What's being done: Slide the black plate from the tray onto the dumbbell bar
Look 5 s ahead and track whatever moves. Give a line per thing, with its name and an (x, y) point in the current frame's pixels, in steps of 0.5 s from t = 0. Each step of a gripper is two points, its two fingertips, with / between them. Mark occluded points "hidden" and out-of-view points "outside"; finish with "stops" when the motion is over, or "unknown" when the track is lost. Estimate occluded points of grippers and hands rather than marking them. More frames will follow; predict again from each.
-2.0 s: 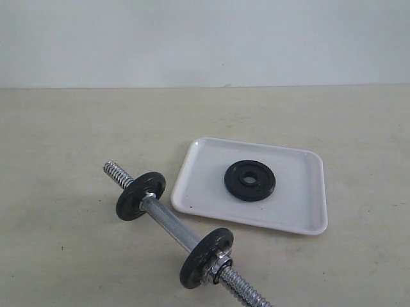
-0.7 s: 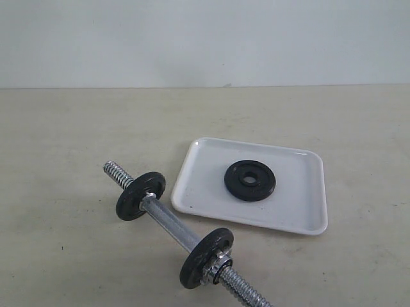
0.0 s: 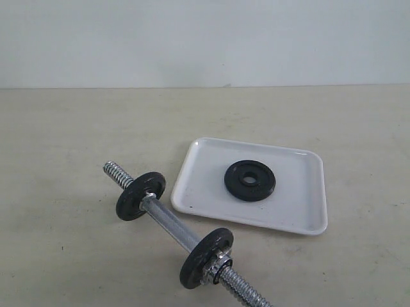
chrome dumbbell with black plates: (181, 234) (181, 234) (181, 234) (181, 234) (181, 234) (181, 234) (181, 234) (181, 234) (181, 234) (198, 229) (197, 228)
robot's left gripper: outside outside outside outside outside outside (53, 174)/(55, 174) (107, 204)/(109, 203) (154, 213)/(162, 208) (161, 235)/(186, 209) (172, 209)/(194, 183)
robot's right gripper: outside (395, 92)/(395, 92) outside outside outside outside outside outside outside outside outside

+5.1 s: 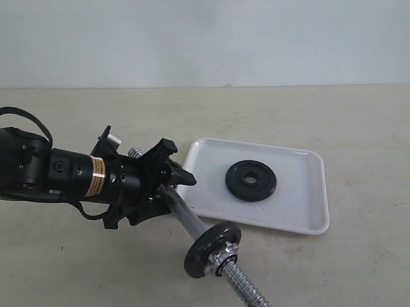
chrome dumbbell with black plates: (197, 228) (197, 227) (181, 227) (130, 229) (107, 236) (105, 246) (115, 256) (141, 269) (168, 282) (188, 291) (162, 280)
robot's left gripper: (172, 208)/(194, 181) (158, 213)/(182, 193) (160, 204)/(176, 193) (145, 207)/(158, 207) (140, 218)/(153, 219) (135, 231)/(148, 233) (128, 194)/(154, 200) (119, 241)/(145, 249) (143, 253)/(169, 261) (187, 291)/(215, 306) (175, 268)/(199, 283)
robot's right gripper: outside outside outside outside outside outside outside (400, 149)/outside (390, 149)/outside stops

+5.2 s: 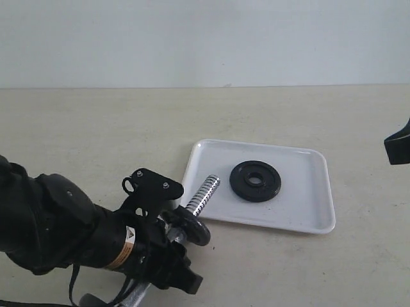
chrome dumbbell with black plates: (147, 274) (116, 261) (88, 245) (112, 240) (122, 227) (124, 228) (125, 229) stops
robot's left gripper: (162, 260)/(186, 275) (123, 247)/(146, 261) (105, 234)/(118, 241) (135, 234)/(148, 242) (143, 201)/(155, 209) (146, 204)/(159, 213) (147, 205)/(159, 214) (148, 206)/(160, 215) (149, 206)/(161, 215) (150, 207)/(162, 217) (151, 209)/(162, 218)
robot's right gripper: (389, 150)/outside (389, 150)/outside (388, 148)/outside (386, 142)/outside (381, 136)/outside (363, 127)/(405, 117) (318, 156)/(365, 147) (301, 144)/(341, 134) (234, 181)/(265, 164) (241, 185)/(276, 161) (233, 178)/(274, 154)

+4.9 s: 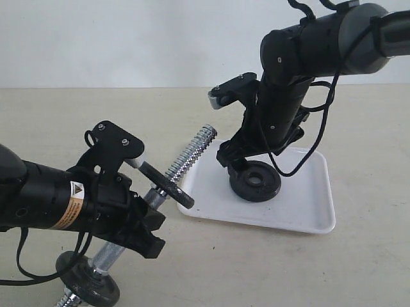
chrome dumbbell with black plates: (127, 231) (127, 231) (127, 231) (127, 231) (127, 231) (127, 231) (127, 231) (127, 231) (127, 231) (127, 231) (131, 240)
black weight plate: (255, 181) (255, 181) (255, 181) (254, 182) (252, 182) (249, 184) (249, 184) (249, 184) (251, 189) (265, 182) (274, 169)
robot's left gripper: (151, 209)/(162, 218) (151, 209)/(162, 218) (151, 209)/(162, 218) (151, 209)/(162, 218) (151, 209)/(162, 218) (151, 209)/(162, 218) (151, 209)/(162, 218) (151, 209)/(162, 218) (151, 209)/(162, 218) (151, 209)/(163, 219) (154, 219)/(165, 230)
robot's right gripper: (235, 177)/(272, 155) (237, 201)/(278, 176) (236, 199)/(277, 173) (236, 203)/(276, 177) (235, 207)/(274, 182) (232, 208)/(270, 188) (232, 209)/(270, 188) (232, 209)/(270, 189) (234, 209)/(272, 188) (242, 196)/(282, 172) (250, 181)/(290, 159)

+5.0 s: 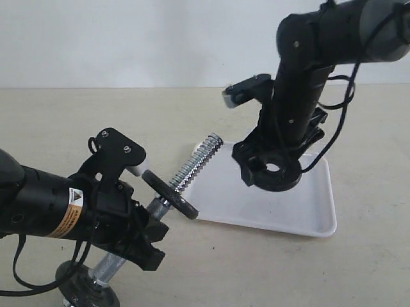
chrome dumbbell with black plates: (131, 240) (121, 245) (120, 243) (126, 237) (135, 227) (136, 224) (134, 221) (131, 215) (134, 204) (146, 190) (146, 189)
black weight plate: (274, 169) (271, 140) (248, 123) (235, 113) (221, 113) (209, 110) (223, 103) (217, 95) (213, 92) (204, 88) (202, 89)
robot's left gripper: (154, 219)/(165, 230) (141, 231)/(152, 243) (143, 223)/(154, 235) (149, 218)/(160, 231) (160, 203)/(170, 216) (158, 201)/(169, 213) (155, 197)/(166, 209) (151, 191)/(162, 203) (151, 180)/(163, 191) (164, 162)/(176, 172) (164, 161)/(176, 171)
robot's right gripper: (250, 181)/(290, 159) (249, 135)/(288, 134) (226, 125)/(260, 131) (211, 105)/(242, 118) (184, 125)/(219, 136) (195, 109)/(234, 117) (199, 99)/(239, 107) (190, 89)/(231, 104) (186, 83)/(228, 101) (177, 75)/(219, 97) (173, 77)/(214, 96)

